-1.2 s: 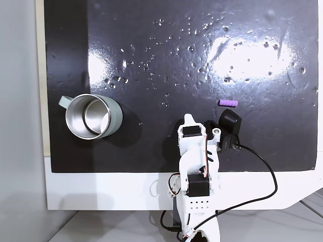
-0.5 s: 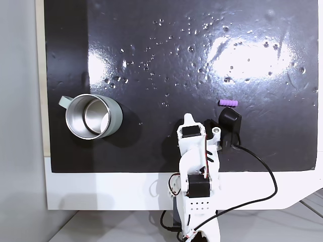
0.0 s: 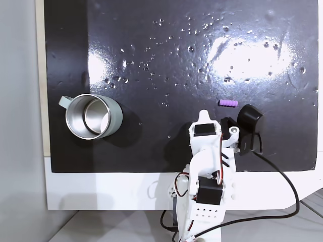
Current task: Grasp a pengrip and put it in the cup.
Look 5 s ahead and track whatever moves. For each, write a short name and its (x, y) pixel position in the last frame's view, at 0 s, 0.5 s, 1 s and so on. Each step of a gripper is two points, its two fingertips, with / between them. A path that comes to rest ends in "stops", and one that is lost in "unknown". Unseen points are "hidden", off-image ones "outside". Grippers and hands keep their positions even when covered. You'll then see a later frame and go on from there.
purple pen grip: (228, 103) hidden hidden (228, 103) (227, 104) (223, 105) hidden hidden (98, 110) (88, 111) hidden
gripper: (207, 112)/(207, 112) (225, 102)/(225, 102) (232, 101)/(232, 91) (234, 107)/(233, 92) (230, 111)/(229, 104) (226, 103)/(226, 103) (168, 113)/(168, 113) (111, 120)/(111, 120) (92, 111)/(92, 110) (85, 113)/(77, 107) (87, 114)/(66, 102)

